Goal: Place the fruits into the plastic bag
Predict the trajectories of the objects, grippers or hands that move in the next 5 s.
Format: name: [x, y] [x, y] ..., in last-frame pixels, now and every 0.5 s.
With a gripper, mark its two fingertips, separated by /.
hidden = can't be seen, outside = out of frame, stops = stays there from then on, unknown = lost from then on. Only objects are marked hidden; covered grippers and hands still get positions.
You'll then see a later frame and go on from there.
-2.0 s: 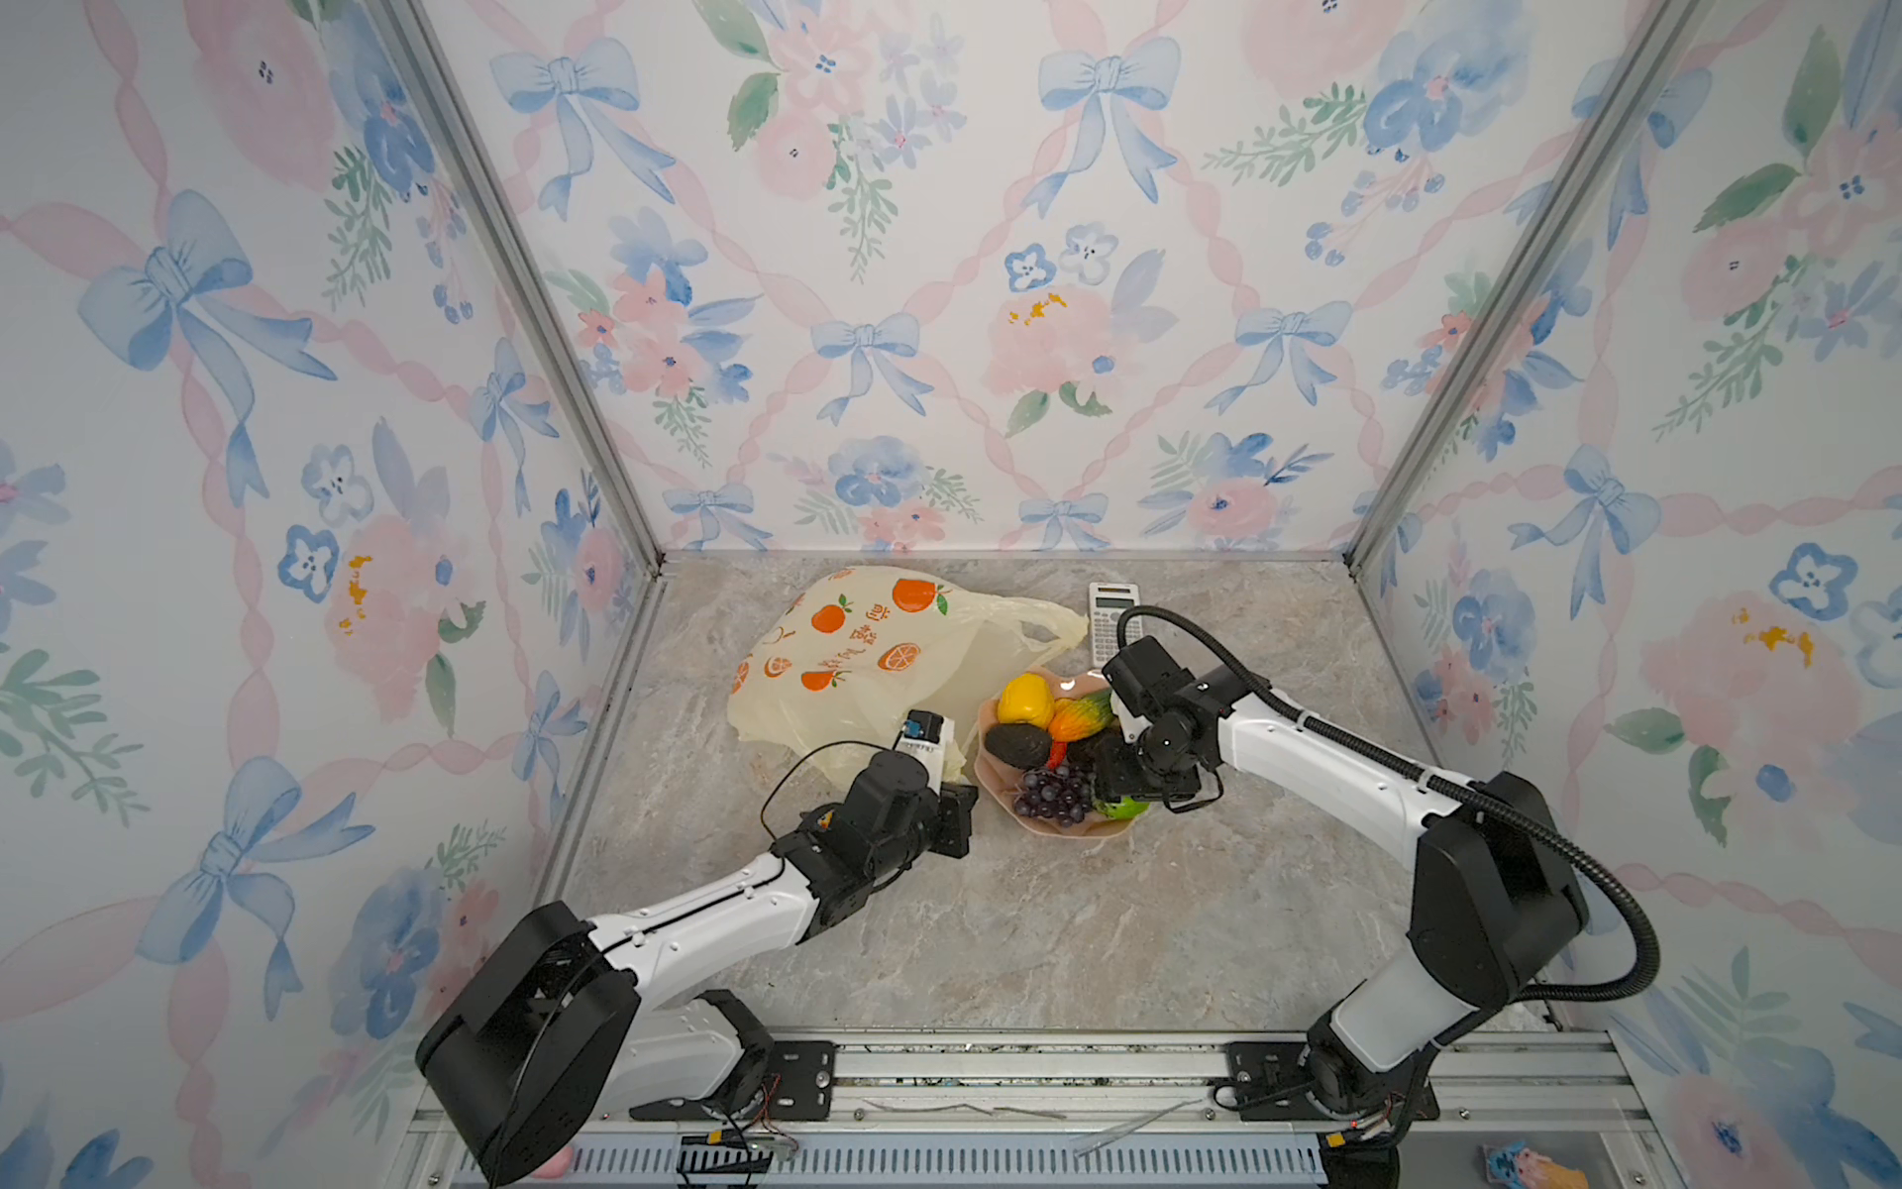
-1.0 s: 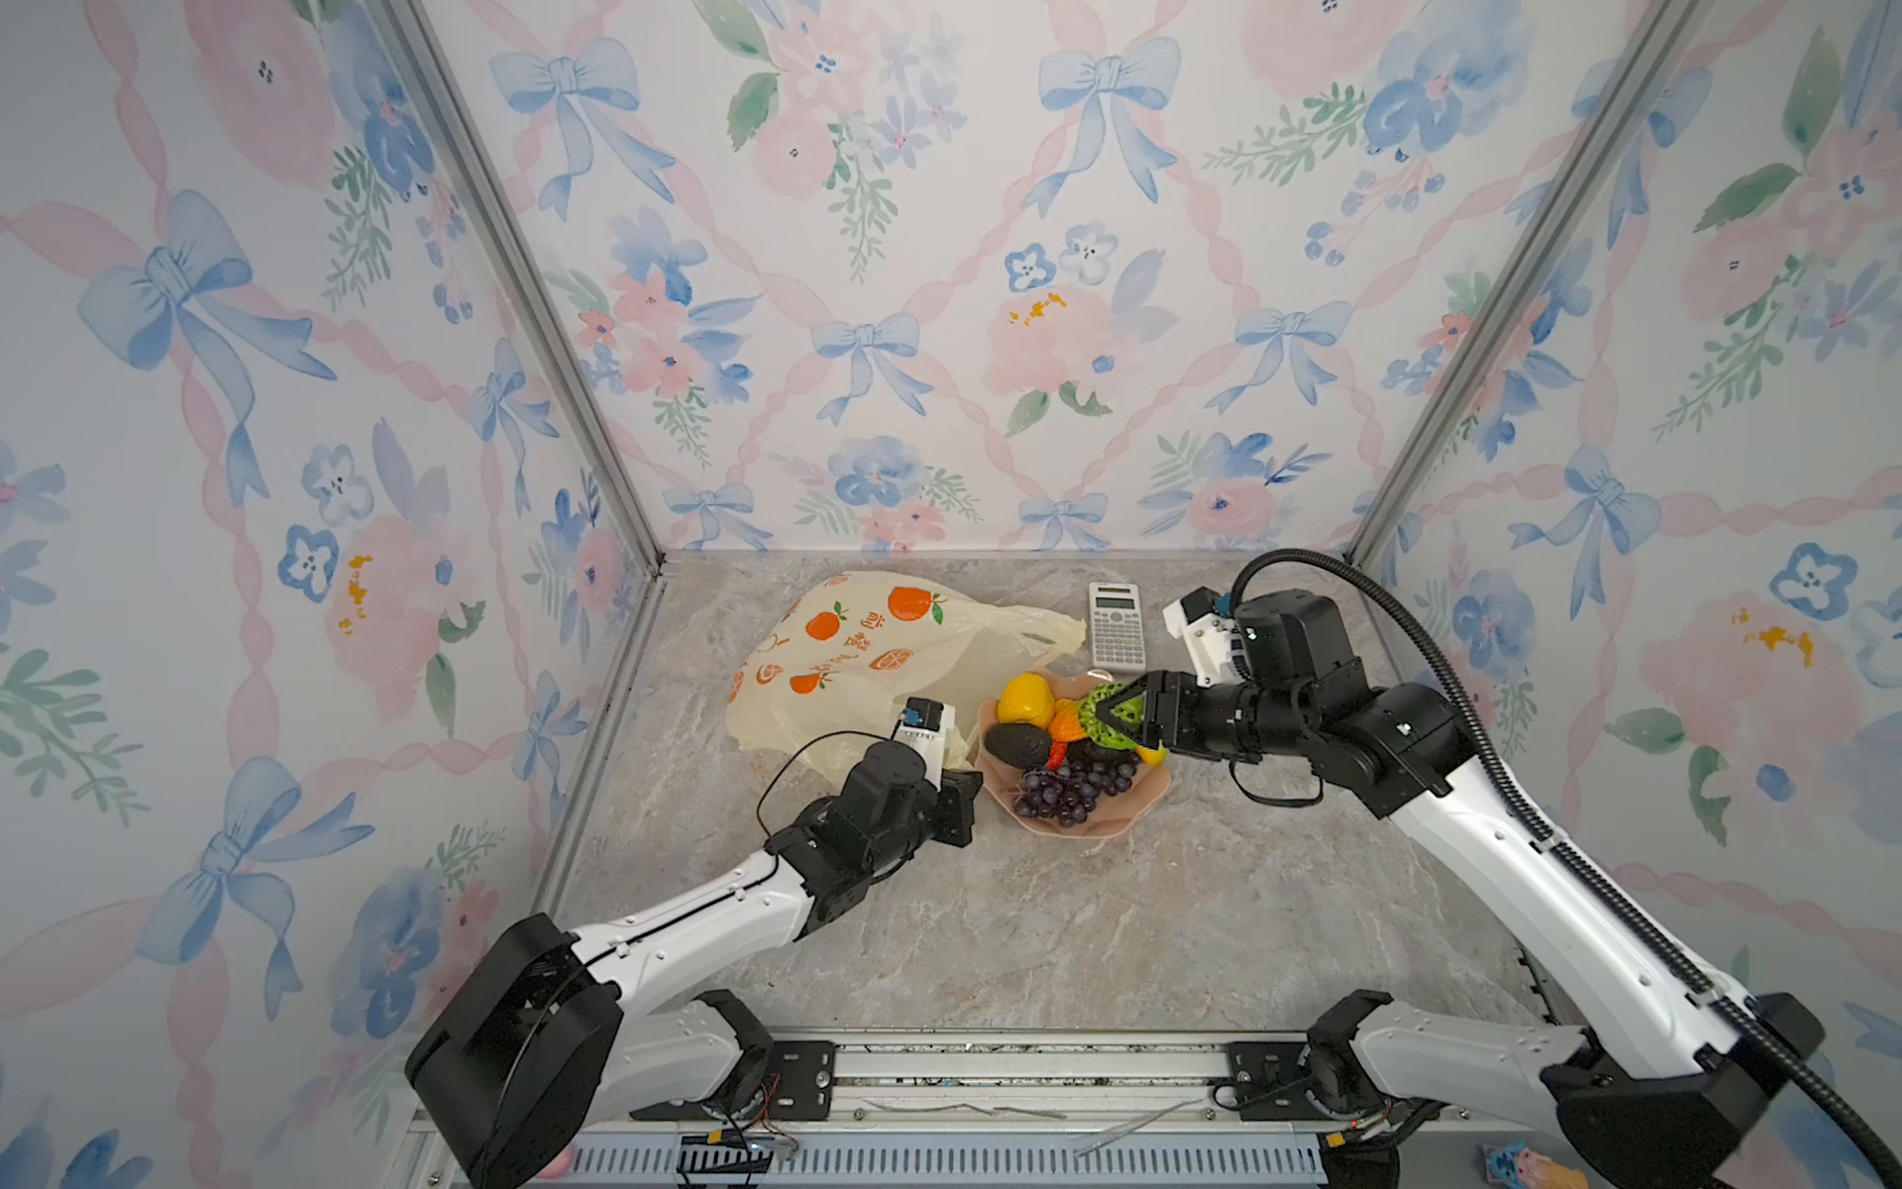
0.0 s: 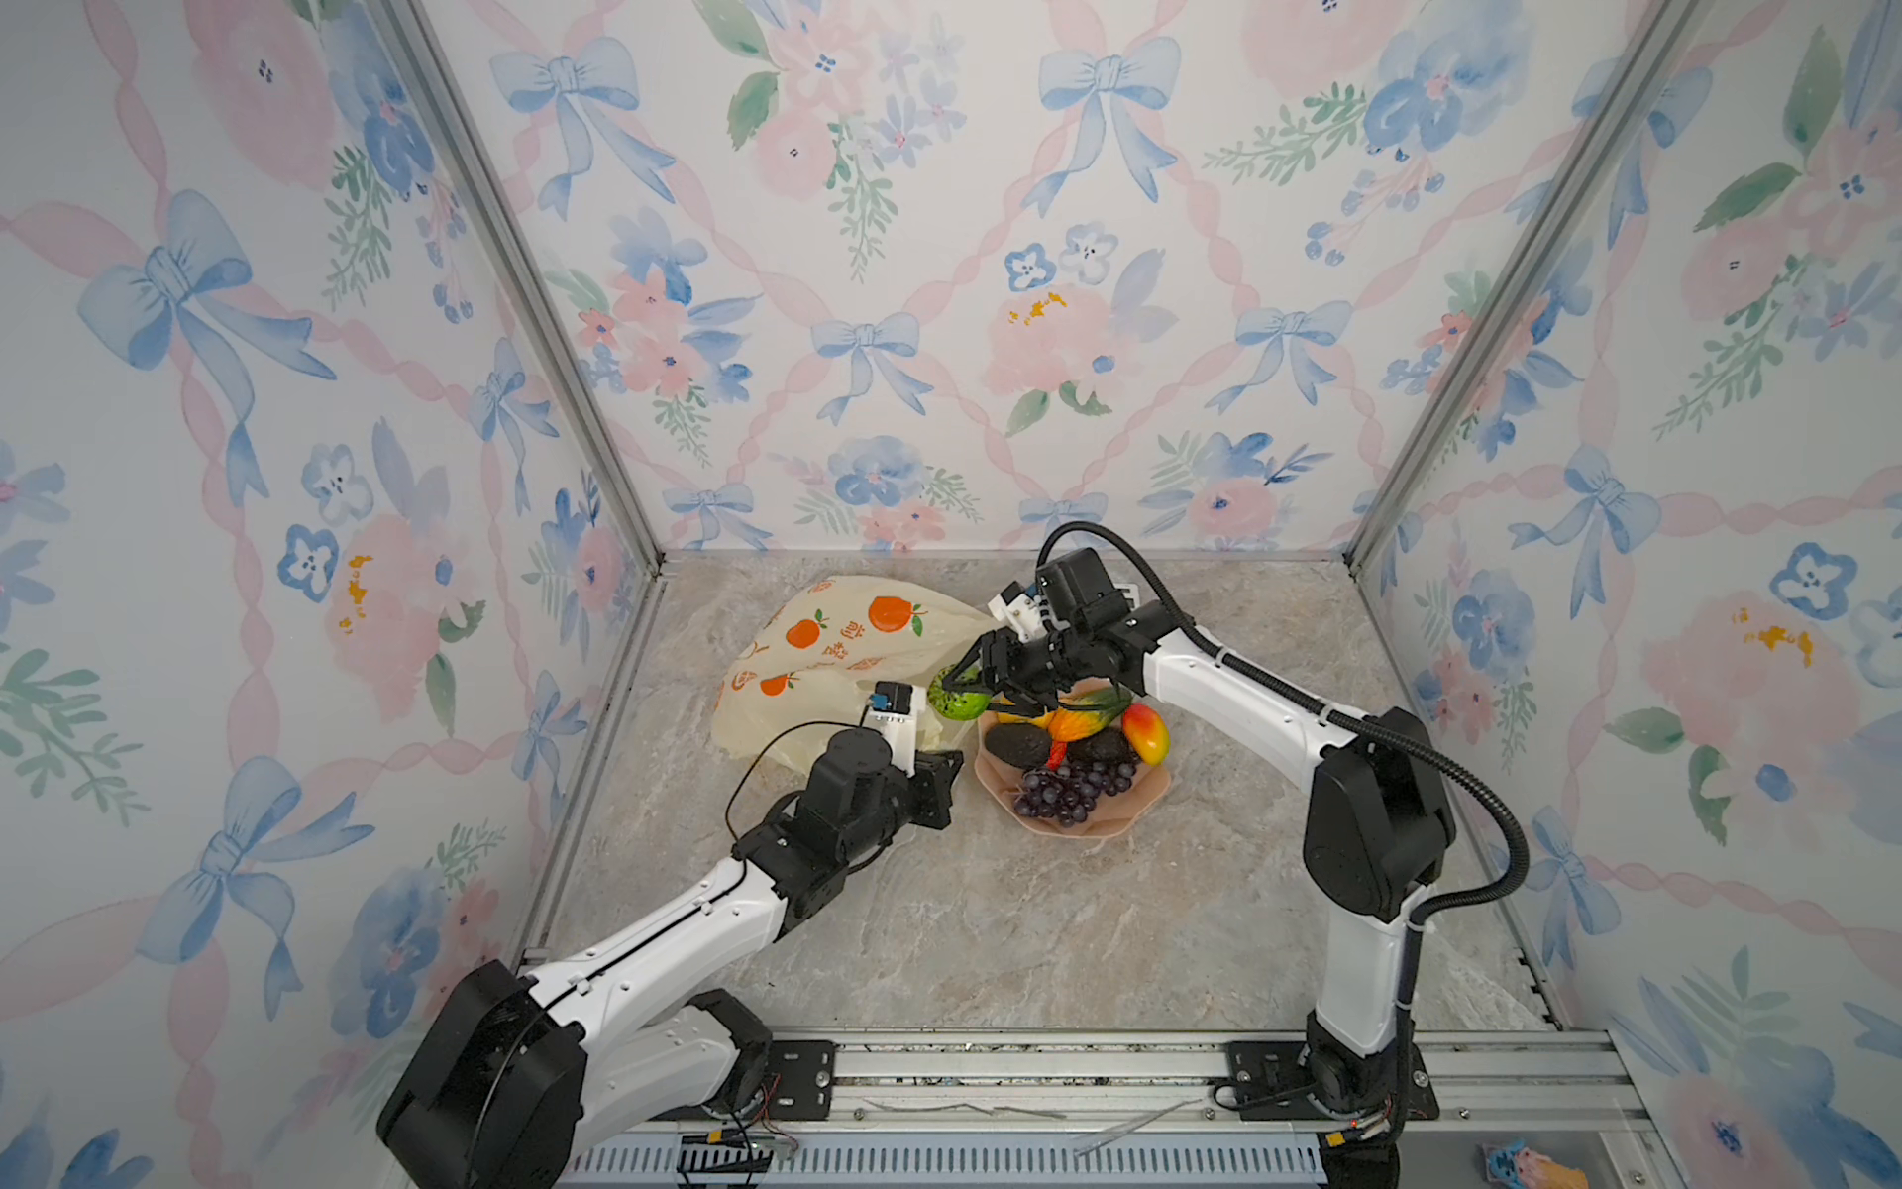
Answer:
robot's right gripper: [946, 686]/[974, 703] [919, 695]/[950, 709] [905, 701]/[937, 715] [886, 692]/[925, 712] [876, 667]/[917, 690] [920, 633]/[965, 650] [1067, 660]/[1130, 661] [1140, 717]/[1207, 707] [1129, 731]/[1185, 722] [1125, 729]/[1175, 723] [1123, 732]/[1166, 727]

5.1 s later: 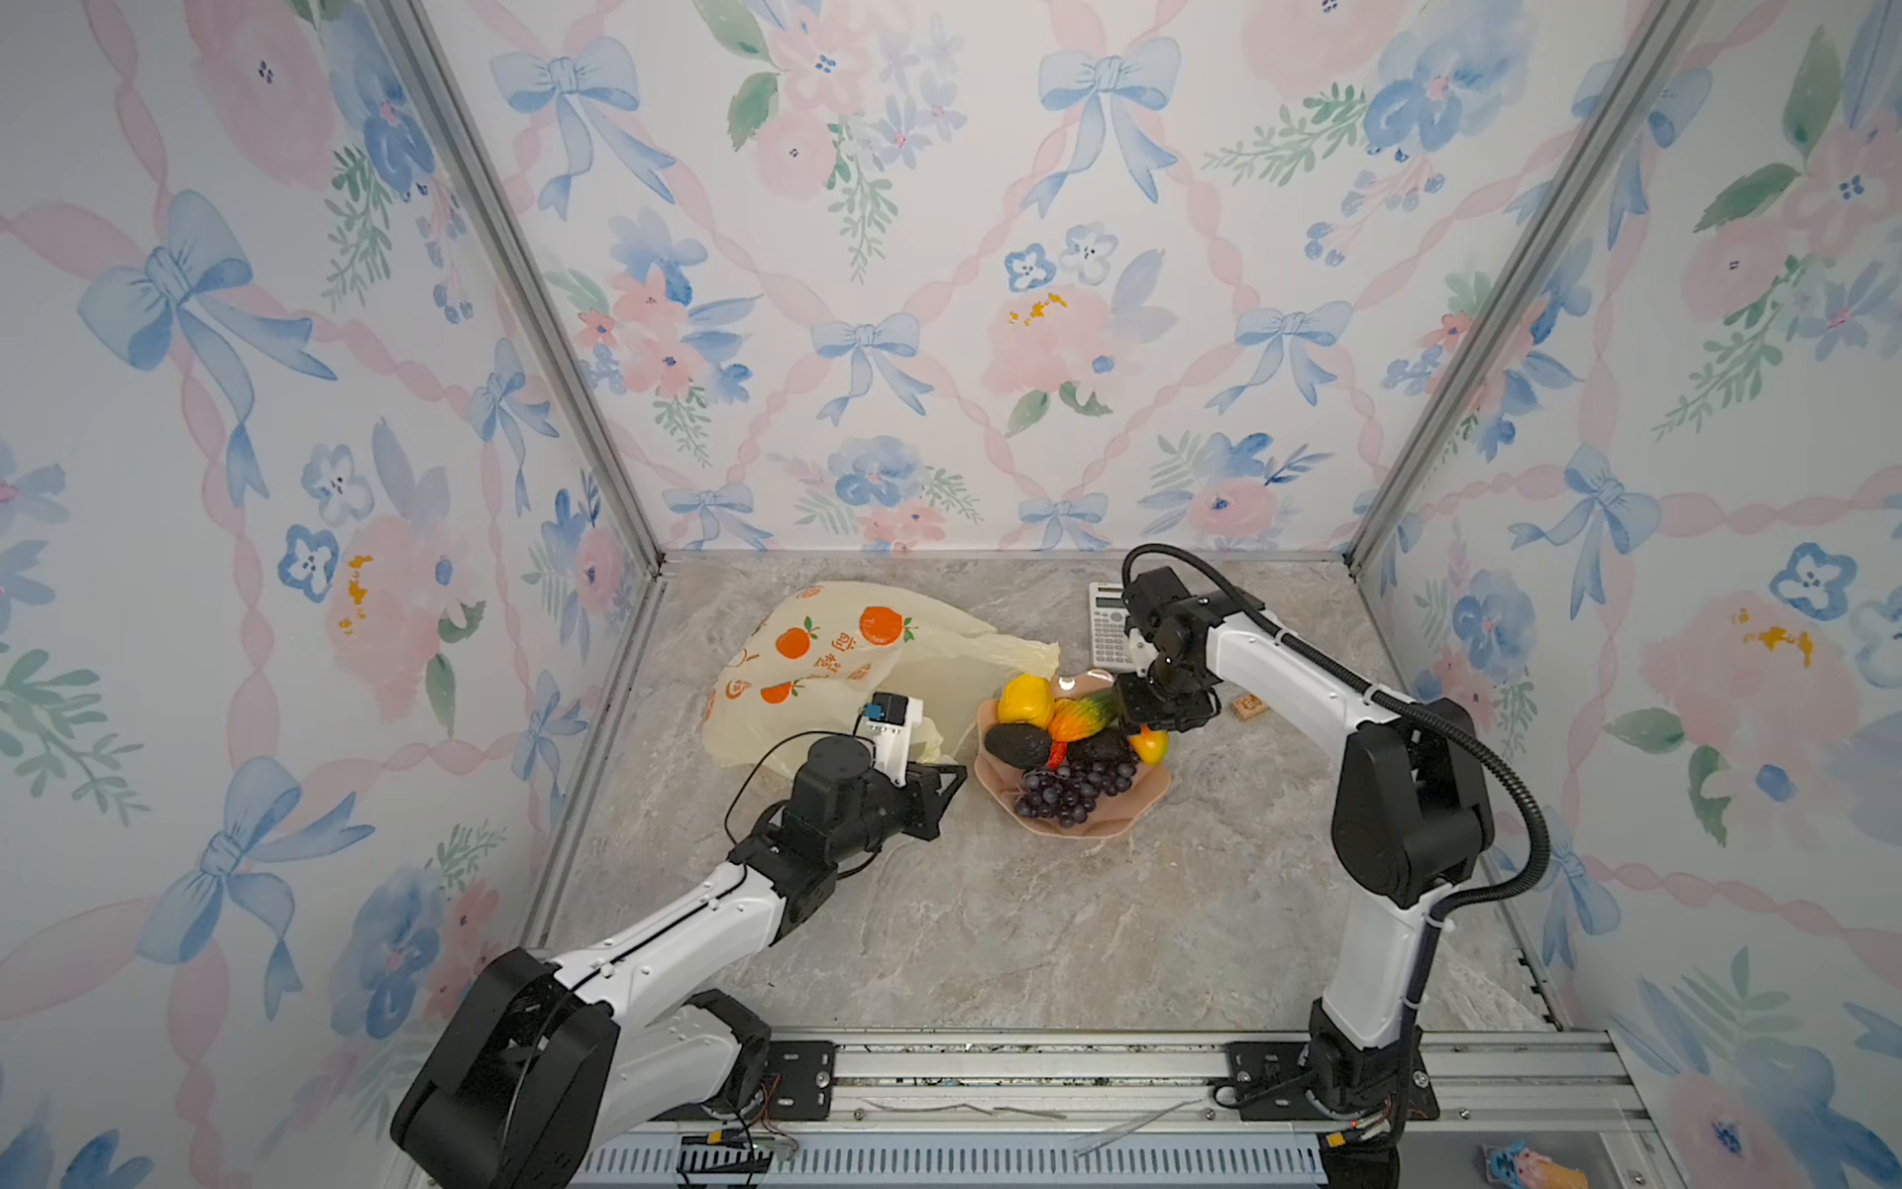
red-yellow mango: [1144, 734] [1144, 730] [1130, 720] [1038, 727] hidden hidden hidden hidden hidden hidden hidden
robot's right gripper: [1124, 731]/[1163, 727] [1128, 727]/[1158, 724] [1129, 707]/[1158, 711] [1020, 723]/[1043, 730] [951, 718]/[975, 725] [910, 710]/[933, 719] [884, 695]/[904, 708] [867, 683]/[898, 705] [845, 658]/[883, 684] [882, 652]/[928, 674] [946, 597]/[990, 624]

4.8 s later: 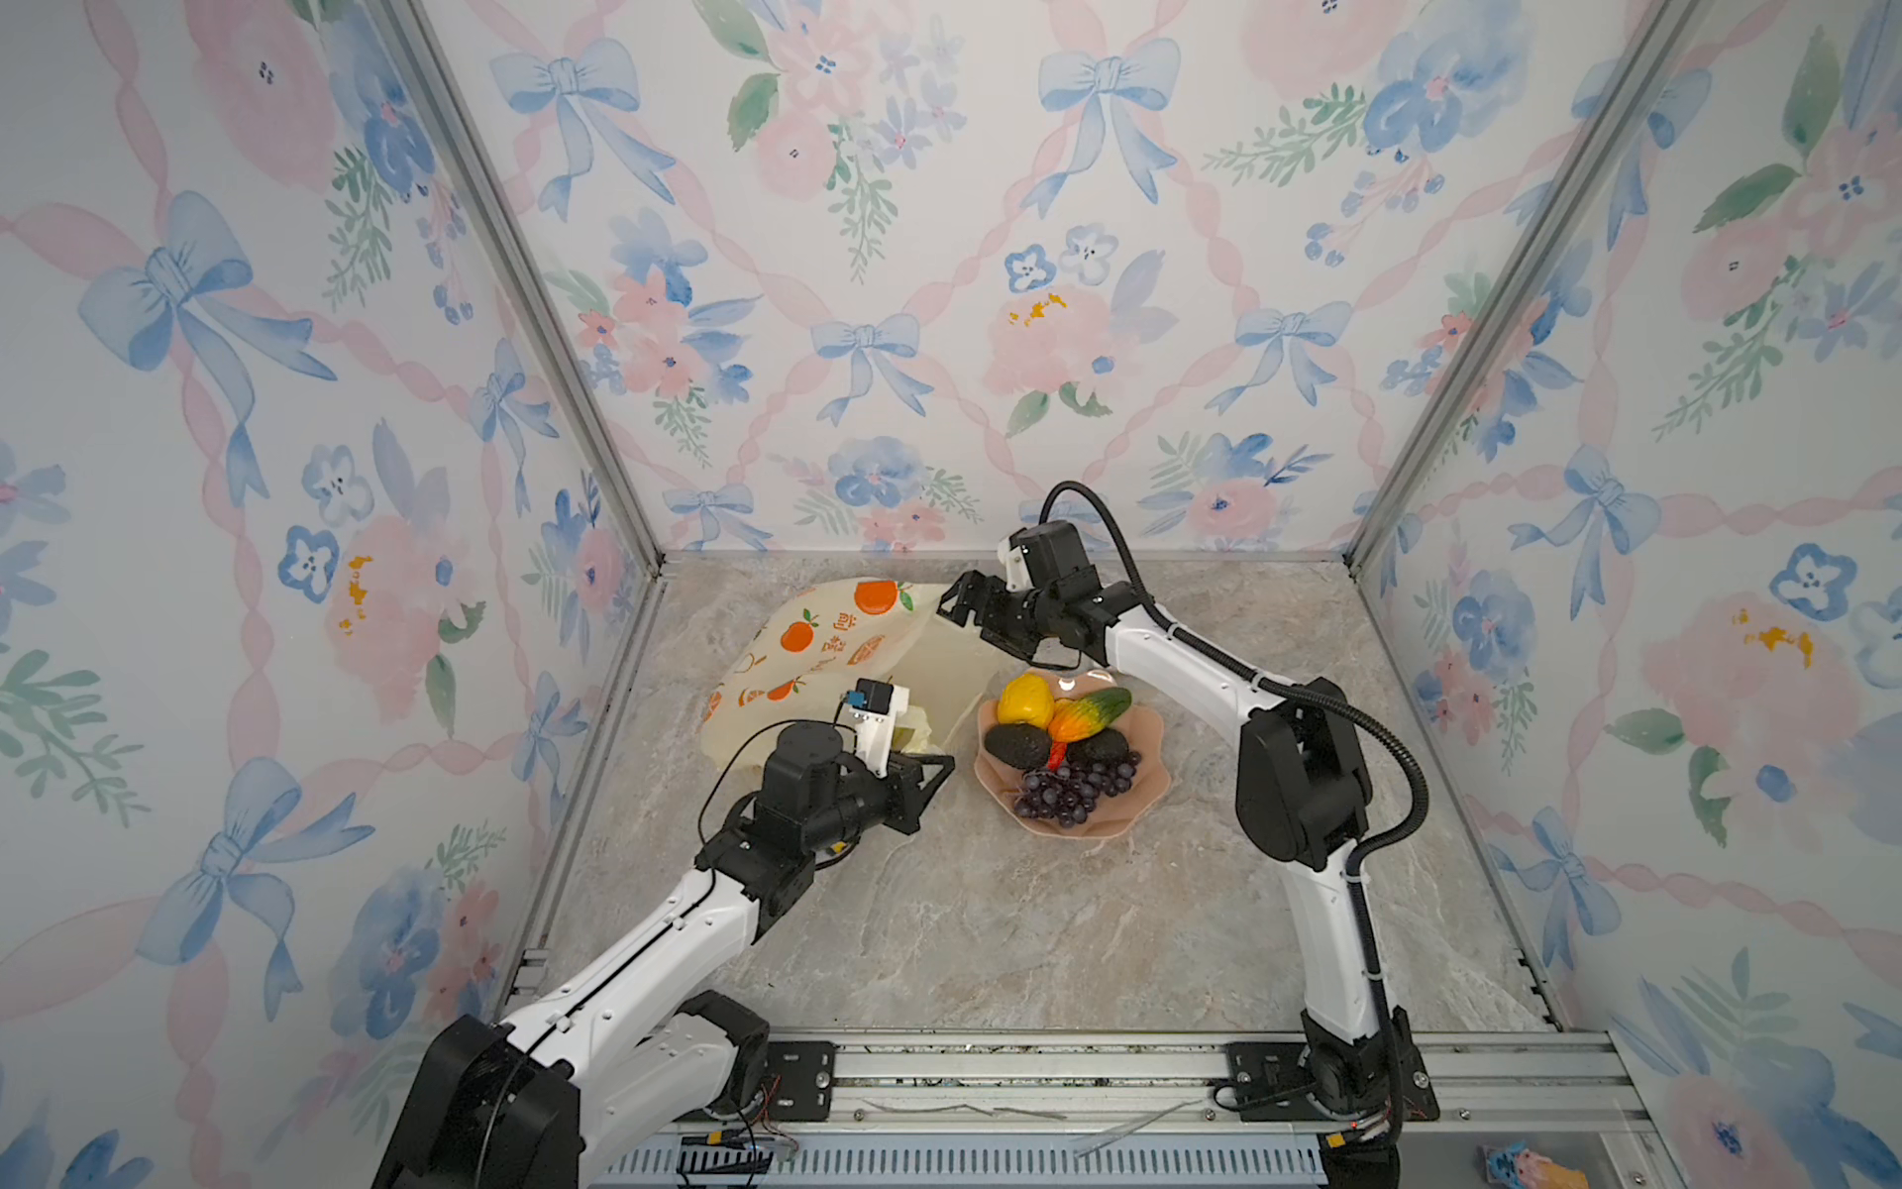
robot's right gripper: [932, 608]/[977, 633] [946, 605]/[990, 632] [931, 633]/[972, 657] [1013, 662]/[1072, 666] [1113, 718]/[1183, 741] [1101, 677]/[1155, 729] [1099, 669]/[1139, 721] [1097, 680]/[1132, 726] [1094, 685]/[1124, 723] [1094, 691]/[1116, 717] [1101, 690]/[1114, 707]

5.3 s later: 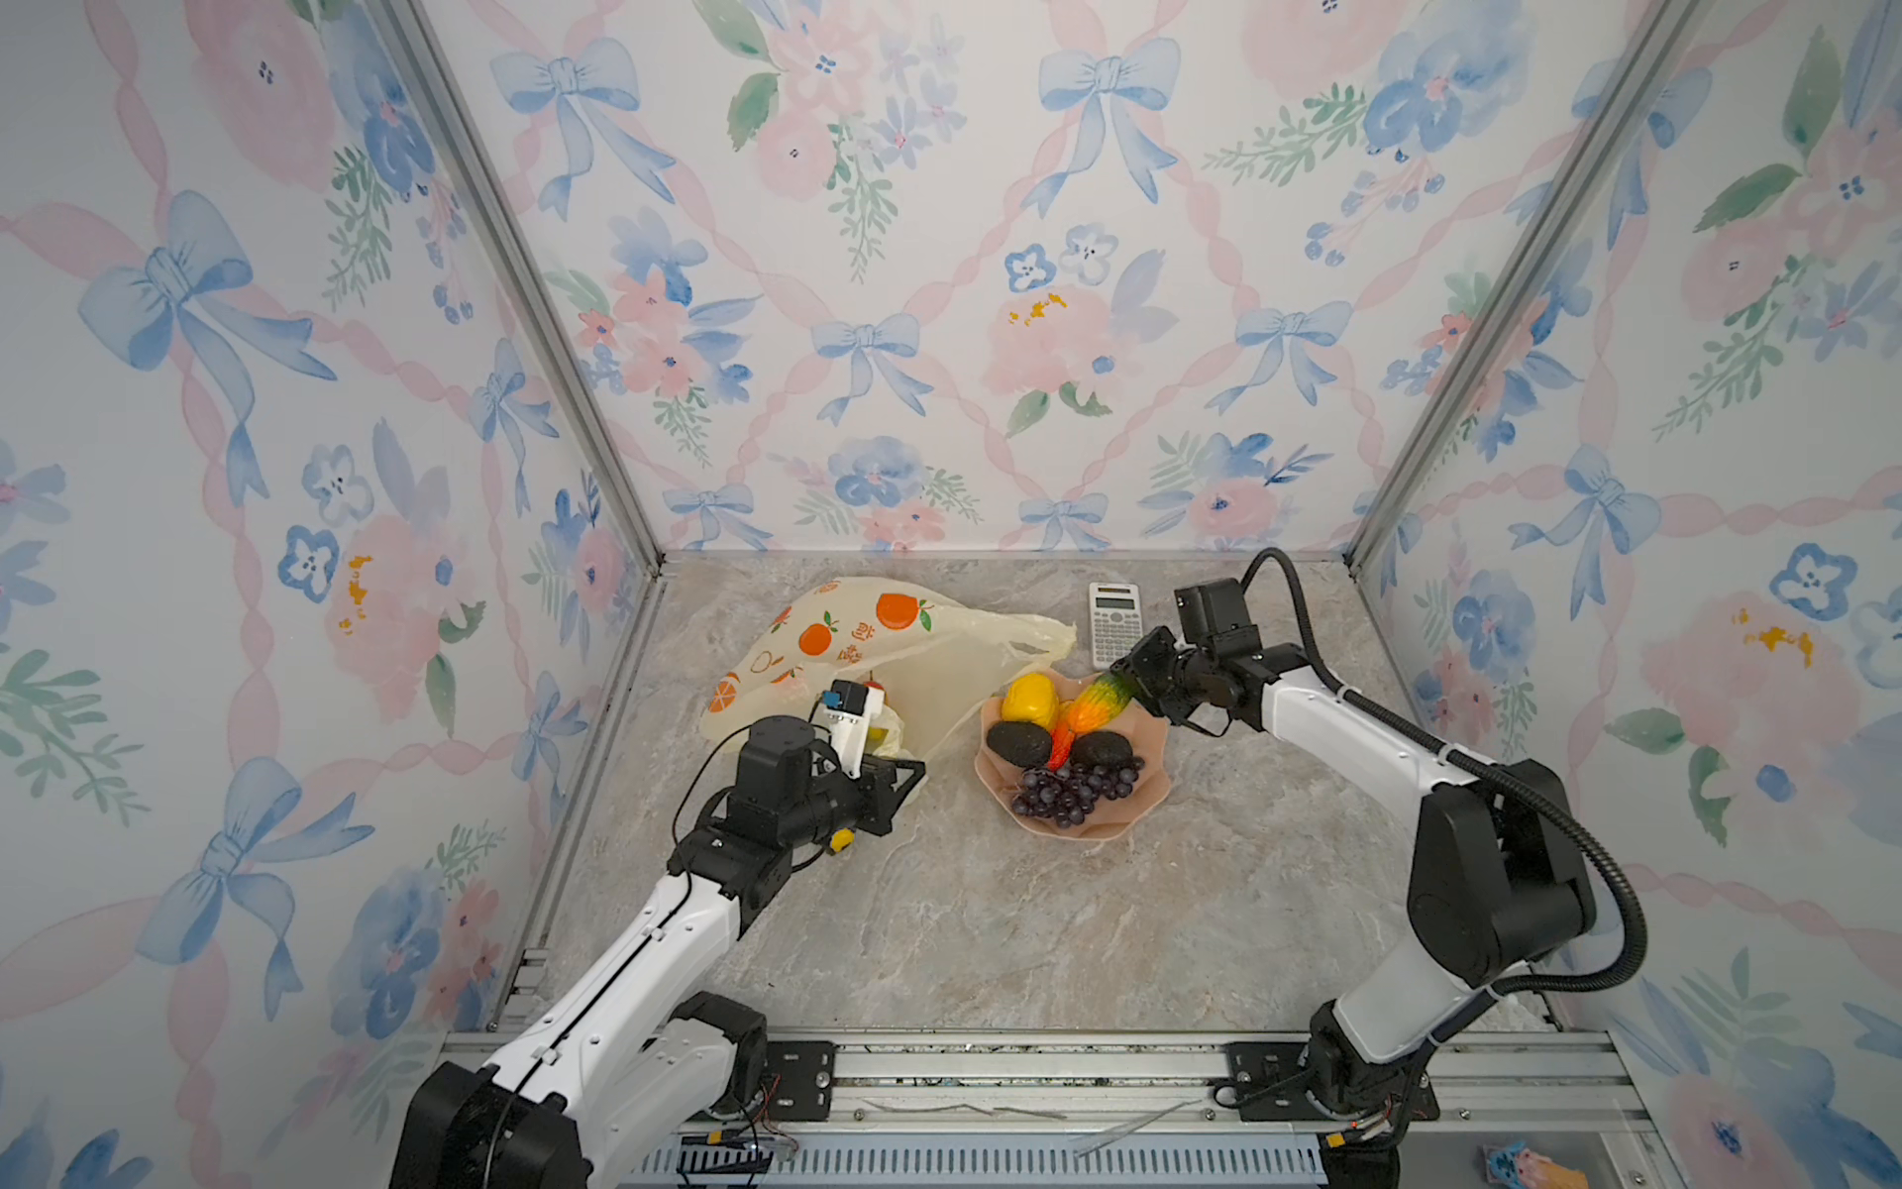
orange-green papaya: [1103, 699] [1112, 702] [1042, 704] [972, 694] [921, 700] [898, 713] stops
robot's right gripper: [1116, 668]/[1128, 685] [1136, 660]/[1149, 677] [1062, 660]/[1078, 674] [992, 648]/[1008, 661] [940, 662]/[953, 676] [911, 672]/[923, 687] [902, 666]/[924, 693] [896, 645]/[923, 679] [887, 629]/[916, 661] [919, 617]/[955, 647] [963, 637]/[1007, 661]

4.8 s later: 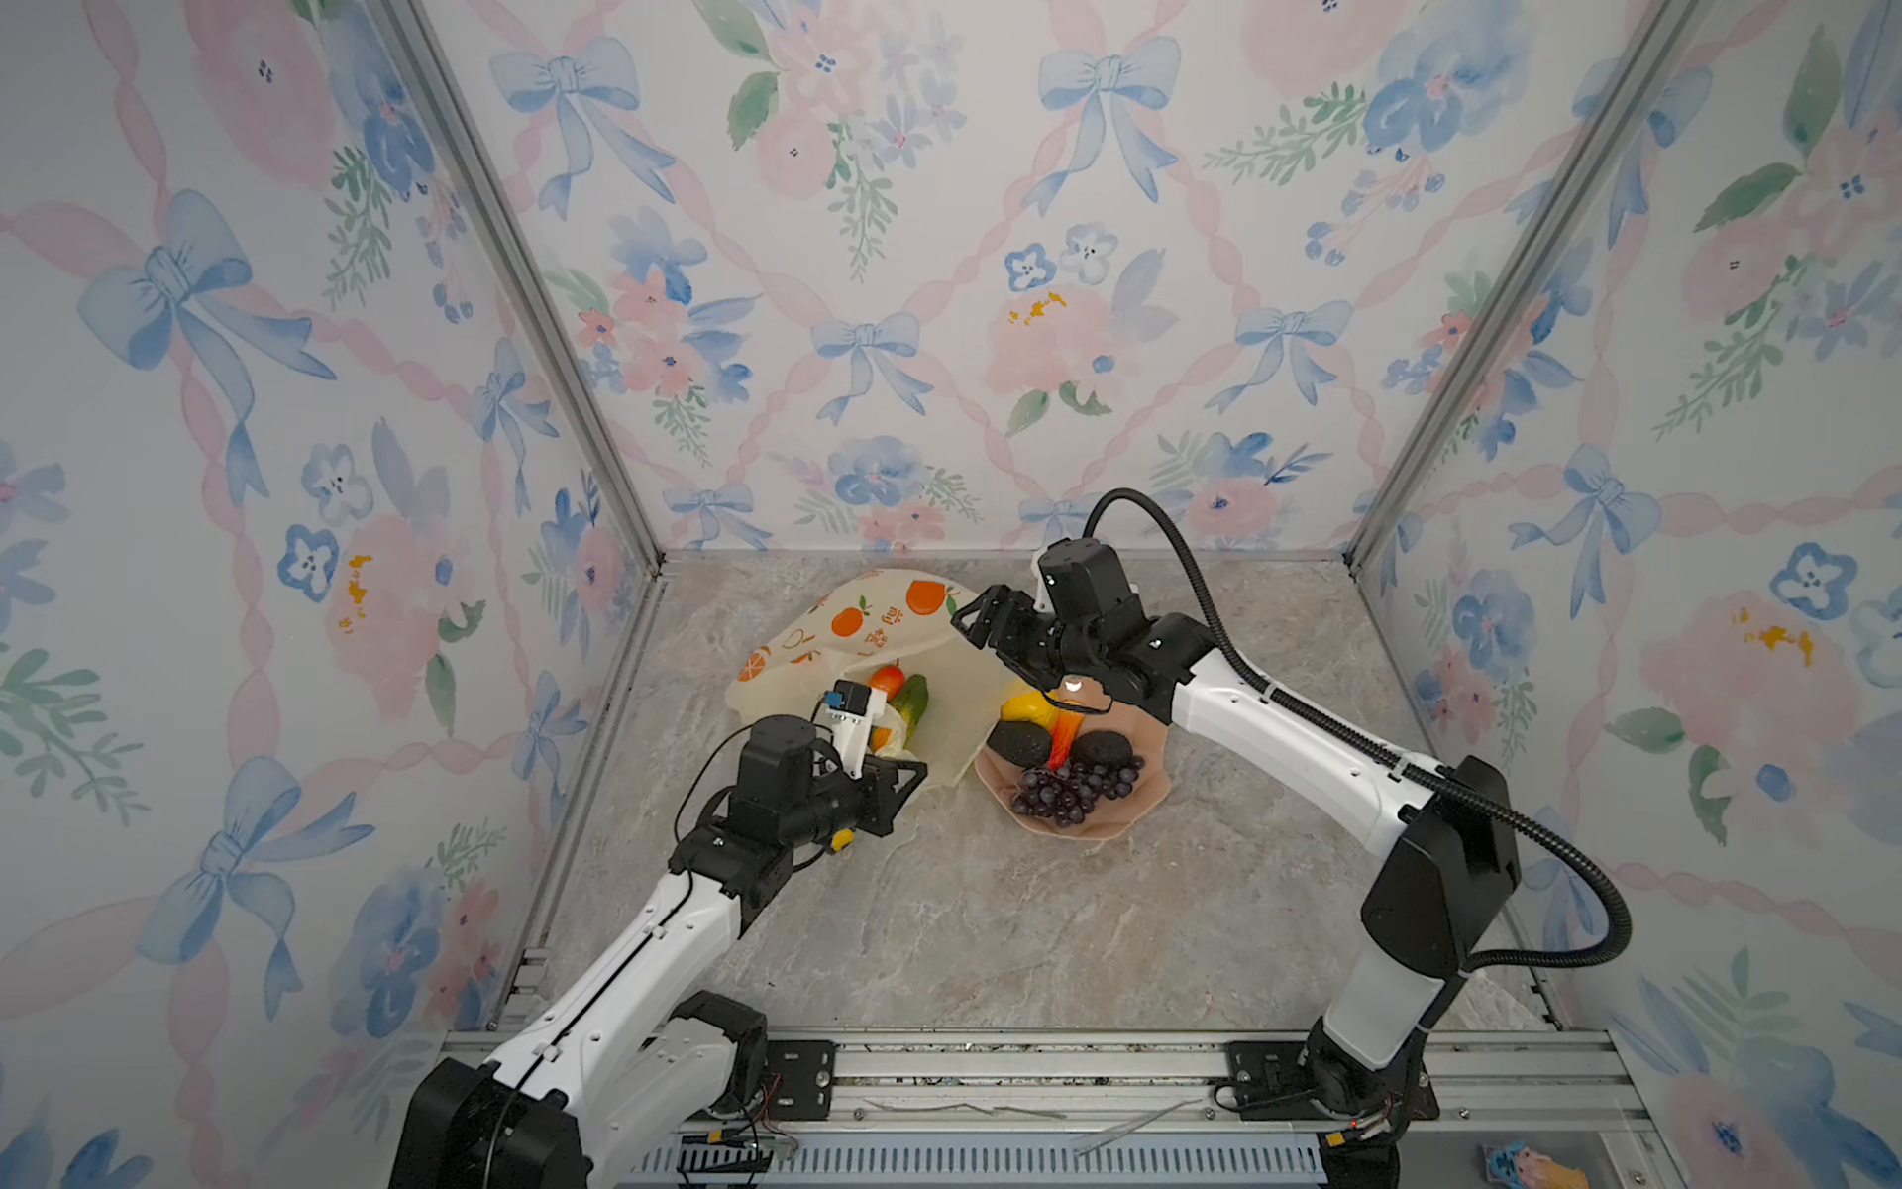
dark avocado: [1016, 743] [1016, 743] [1016, 743] [1016, 743] [1016, 743] [1016, 743] [1014, 743] [1016, 743] [1035, 741] [1059, 728] [1080, 707]
robot's right gripper: [955, 619]/[997, 649] [1003, 681]/[1064, 688] [1043, 766]/[1110, 762] [1018, 772]/[1078, 772] [1006, 754]/[1060, 757] [1002, 740]/[1049, 747] [1001, 736]/[1043, 744] [1004, 736]/[1037, 743] [1027, 742]/[1060, 749] [1054, 730]/[1086, 737] [1084, 711]/[1117, 720]

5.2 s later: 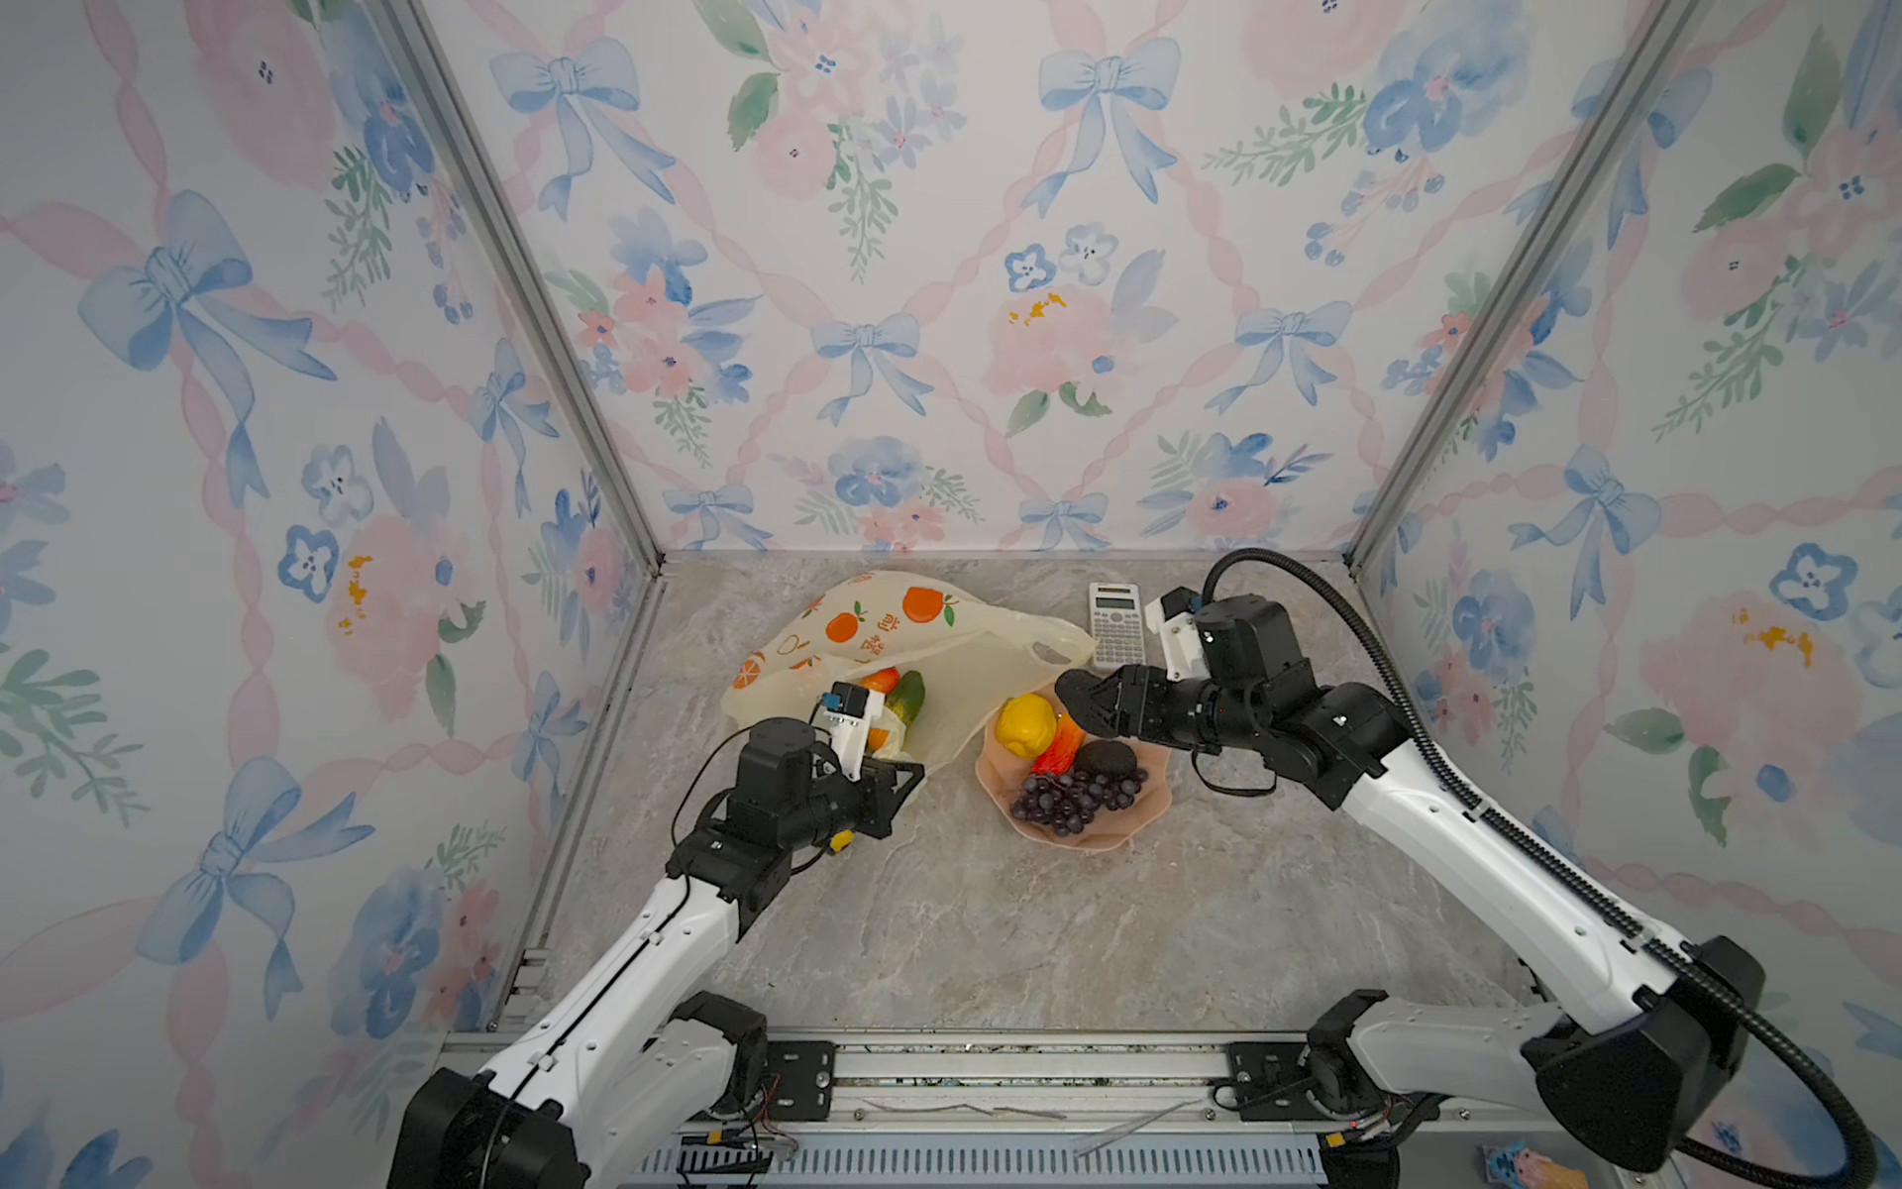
dark avocado: [1088, 699] [1002, 684] [959, 706] [920, 692] [901, 672] stops
robot's right gripper: [1083, 700]/[1116, 708] [999, 682]/[1034, 685] [949, 710]/[983, 710] [907, 687]/[940, 692] [884, 658]/[914, 669] [882, 643]/[909, 656] [878, 637]/[918, 656] [874, 637]/[920, 655] [892, 631]/[942, 645] [928, 672]/[982, 681] [985, 716]/[1048, 714]

